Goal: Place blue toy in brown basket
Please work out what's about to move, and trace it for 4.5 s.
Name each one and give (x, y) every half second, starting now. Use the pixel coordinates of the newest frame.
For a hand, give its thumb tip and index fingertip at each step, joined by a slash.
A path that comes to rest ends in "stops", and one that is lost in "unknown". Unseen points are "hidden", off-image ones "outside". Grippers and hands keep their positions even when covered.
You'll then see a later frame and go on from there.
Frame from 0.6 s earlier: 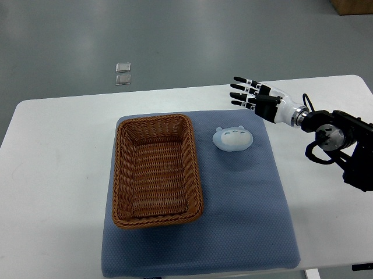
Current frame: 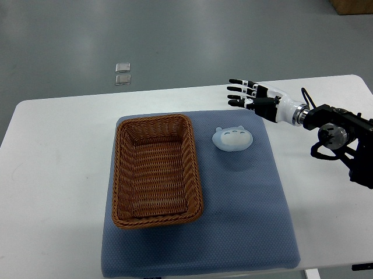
blue plush toy: (233, 139) (233, 139) (233, 140) (233, 141) (209, 137) (167, 129) (151, 144) (144, 168) (148, 180) (149, 181)
black and white robot hand: (254, 86)/(229, 81) (245, 119)/(222, 98) (237, 141)/(217, 114) (232, 147)/(217, 131) (205, 140)/(194, 128) (165, 131)/(153, 119) (156, 150)/(134, 128) (157, 165)/(127, 131) (196, 111)/(169, 94) (241, 86)/(217, 81)

